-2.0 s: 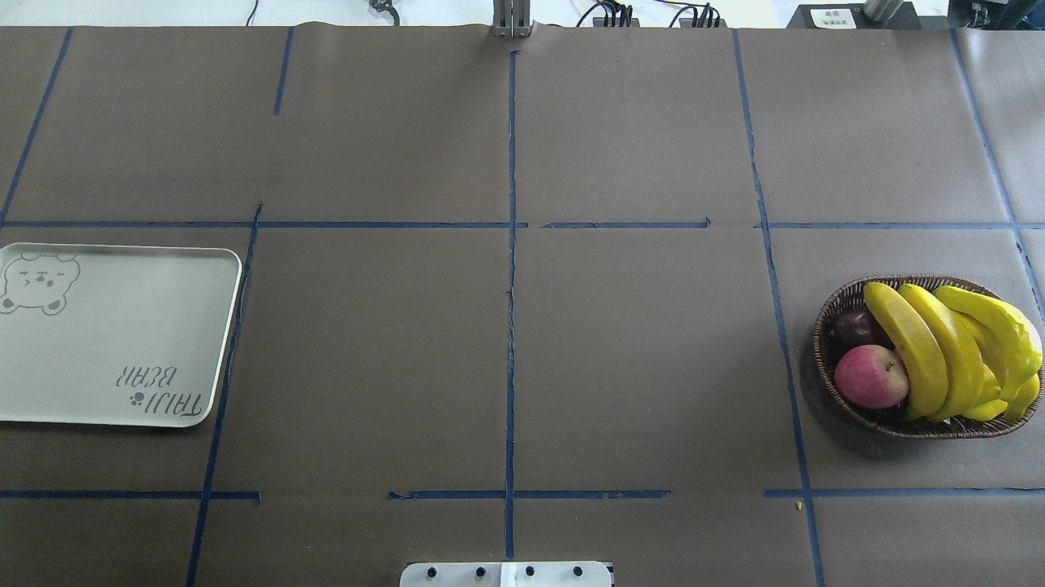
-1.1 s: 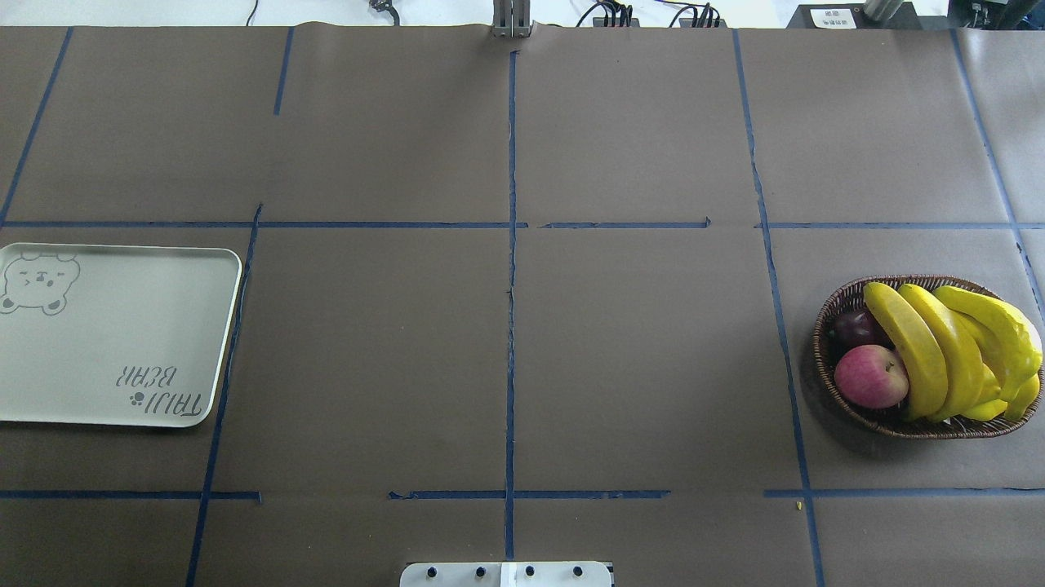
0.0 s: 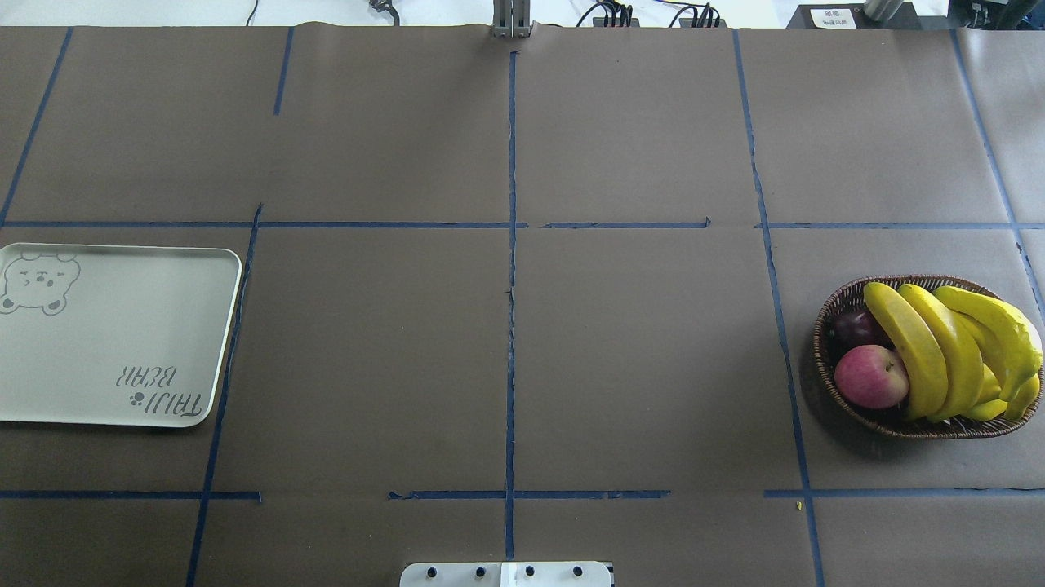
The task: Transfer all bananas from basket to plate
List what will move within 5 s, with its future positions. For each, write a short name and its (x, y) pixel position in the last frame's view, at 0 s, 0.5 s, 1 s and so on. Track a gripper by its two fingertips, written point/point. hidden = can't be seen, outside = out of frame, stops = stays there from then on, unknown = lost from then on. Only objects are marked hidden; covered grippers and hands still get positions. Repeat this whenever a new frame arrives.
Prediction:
curved bright yellow banana: (1001, 331) (1001, 331) (1001, 331) (1001, 331) (1001, 331) (1001, 331) (1000, 331) (998, 330) (985, 313) (966, 291) (918, 271)
robot's right gripper: outside (1022, 328)/outside (1004, 339)/outside (985, 336)/(1043, 332) (978, 334)/(1028, 330) (975, 334)/(1021, 330) (975, 335)/(1014, 332) (977, 332)/(1001, 330) (972, 322)/(996, 320) (940, 294)/(962, 290) (895, 276)/(914, 271)

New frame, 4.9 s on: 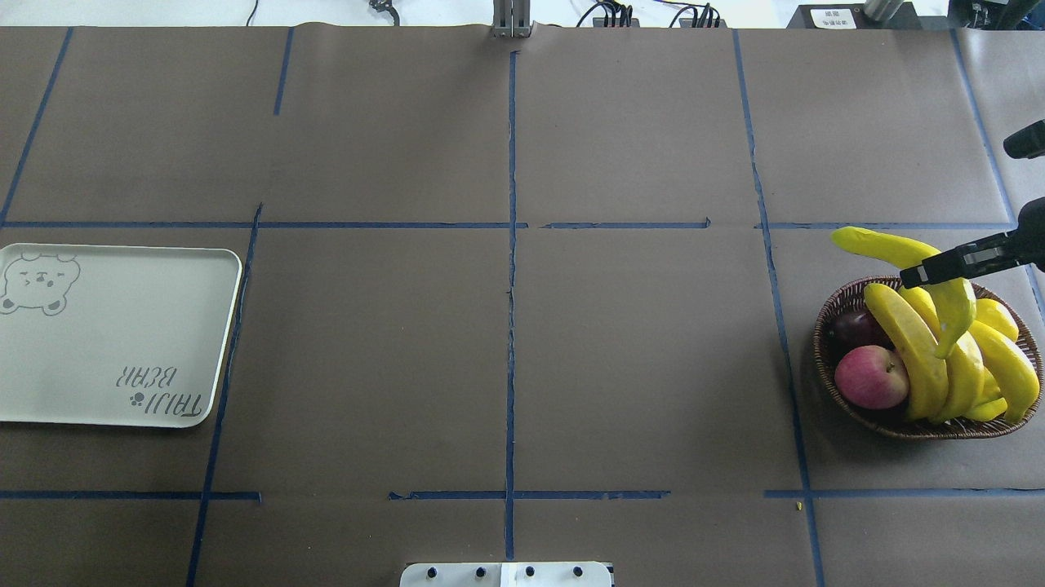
curved bright yellow banana: (929, 279) (871, 248) (774, 240) (664, 251) (568, 261) (503, 274) (468, 294) (462, 301) (456, 308) (451, 315) (448, 315)
robot's left gripper: outside outside outside/(46, 212) (157, 245)/(210, 238) (296, 262)/(355, 227) (381, 278)/(439, 229) (419, 290)/(474, 239) (427, 292)/(476, 244) (435, 289)/(473, 250) (439, 290)/(473, 257) (448, 285)/(467, 266)
robot's right gripper: (904, 281)/(923, 276) (849, 247)/(869, 246) (753, 237)/(774, 238) (637, 239)/(660, 243) (550, 256)/(574, 260) (476, 266)/(502, 271) (446, 279)/(472, 283) (440, 287)/(466, 290) (433, 297)/(460, 302) stops

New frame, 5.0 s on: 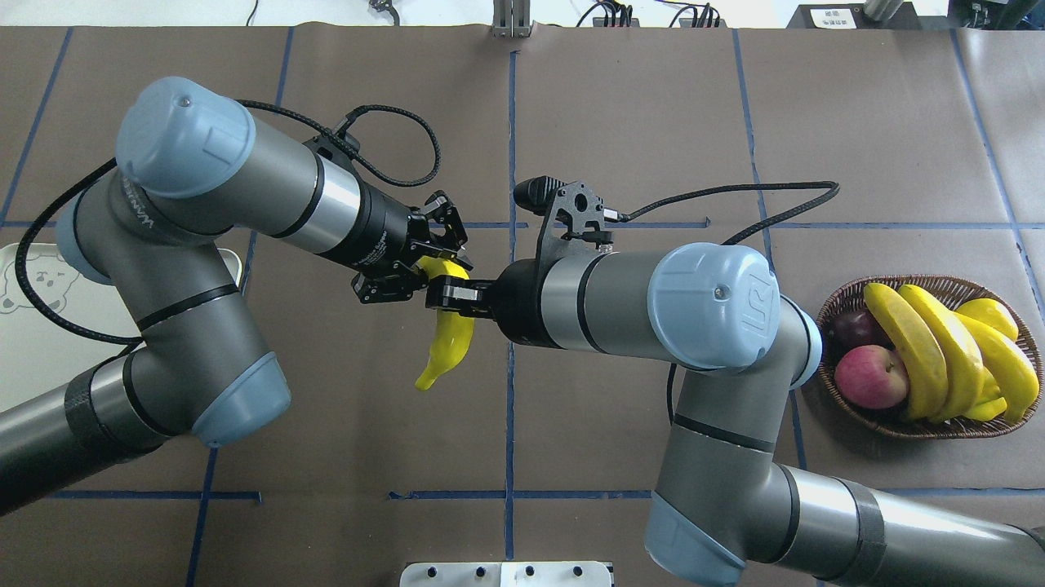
curved bright yellow banana: (447, 315) (442, 315) (385, 311) (303, 312) (144, 320) (40, 306) (12, 298) (21, 305) (28, 311) stops
robot's left gripper: (448, 285)/(467, 266) (443, 286)/(462, 267) (410, 270)/(427, 252) (307, 289)/(326, 276) (155, 304)/(177, 295) (36, 287)/(61, 282) (9, 285)/(33, 280) (8, 285)/(44, 278) outside/(44, 263) outside/(43, 256) outside/(43, 256)
robot's right gripper: (430, 298)/(457, 303) (420, 289)/(487, 304) (501, 260)/(563, 278) (626, 237)/(683, 249) (720, 241)/(780, 237) (857, 259)/(914, 237) (886, 262)/(941, 238) (887, 262)/(942, 238) (909, 280)/(965, 256) (971, 330)/(1022, 302) (1007, 367)/outside

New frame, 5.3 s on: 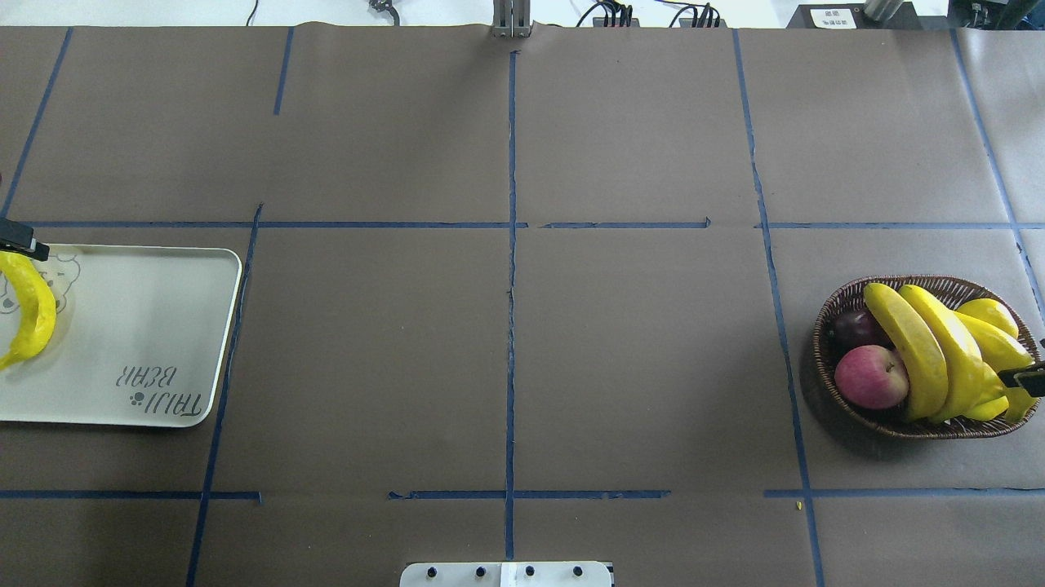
plump yellow banana: (1004, 360) (1004, 360) (1000, 360) (1003, 333) (1008, 296) (1011, 265) (957, 225) (793, 216) (676, 230) (582, 250) (488, 269)
robot's left gripper: outside/(42, 256) outside/(42, 257) outside/(41, 258) outside/(41, 258) outside/(42, 259) outside/(48, 256) (33, 246)/(79, 247) (129, 235)/(170, 227) (239, 248)/(280, 221) (329, 254)/(368, 211) (399, 255)/(439, 203)
robot's right gripper: (1002, 379)/(1041, 349) (988, 387)/(1021, 359) (989, 388)/(1014, 367) (989, 384)/(1007, 369) (1012, 358)/(1031, 344) (1037, 312)/outside (966, 259)/(984, 251) (794, 238)/(812, 236) (626, 257)/(648, 259) (525, 281)/(549, 285) (467, 294)/(495, 297)

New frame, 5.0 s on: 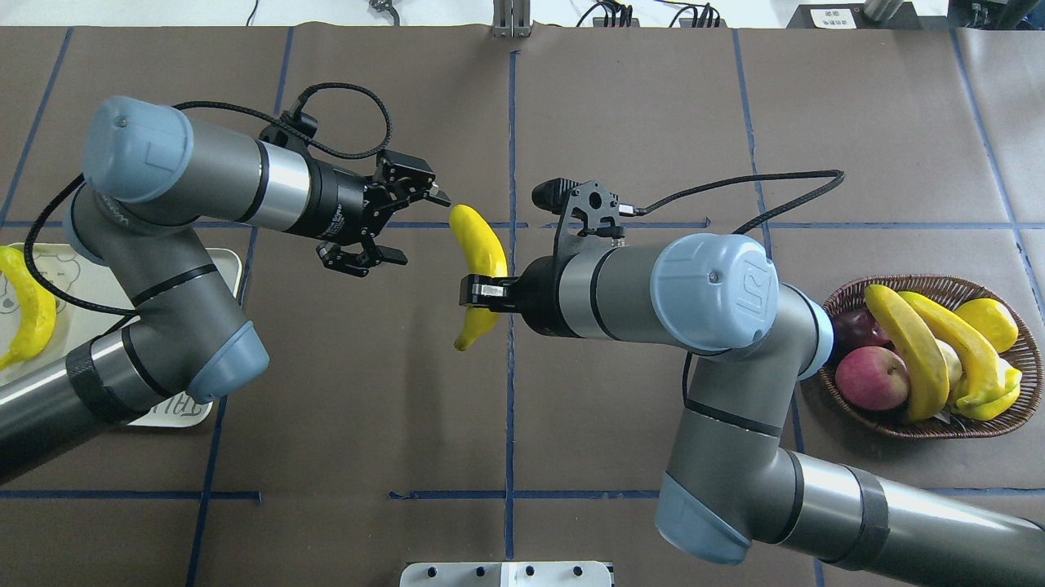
plump yellow banana: (482, 271) (463, 279) (452, 284) (450, 284) (448, 285) (440, 285) (357, 289) (264, 299) (167, 313) (98, 314) (68, 309)
robot's left gripper: (402, 257)/(442, 205) (430, 280)/(472, 228) (437, 281)/(478, 231) (451, 270)/(474, 240) (450, 266)/(466, 246) (442, 267)/(458, 247) (378, 264)/(392, 244) (262, 278)/(277, 261) (169, 295)/(185, 278) (96, 294)/(114, 279) (53, 284)/(75, 270)
robot's right gripper: (465, 295)/(493, 298) (439, 304)/(468, 307) (433, 308)/(462, 311) (432, 309)/(461, 312) (431, 309)/(465, 312) (422, 314)/(490, 319) (476, 334)/(547, 339) (553, 346)/(627, 345) (612, 340)/(684, 337) stops

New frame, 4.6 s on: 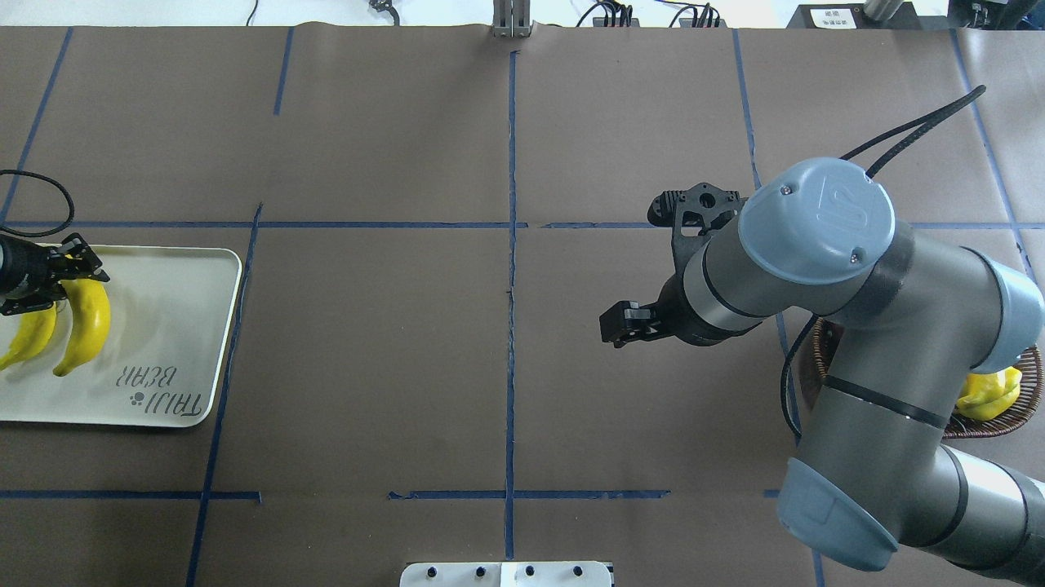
long dull yellow banana: hidden hidden hidden (914, 347) (914, 347) (914, 347) (914, 347) (914, 347) (914, 347) (909, 345) (879, 321)
robot's left gripper: (84, 292)/(102, 278) (45, 281)/(69, 265) outside/(48, 224) (37, 242)/(86, 207) (72, 258)/(121, 226) (74, 261)/(124, 229) (75, 263)/(125, 231) stops
robot's right gripper: (618, 340)/(690, 336) (618, 340)/(690, 336) (632, 339)/(704, 334) (730, 344)/(801, 327) (817, 350)/(887, 324) (860, 359)/(926, 331) (889, 370)/(948, 344) (889, 369)/(945, 349) (894, 368)/(931, 354) (896, 364)/(920, 355) (880, 344)/(903, 335)

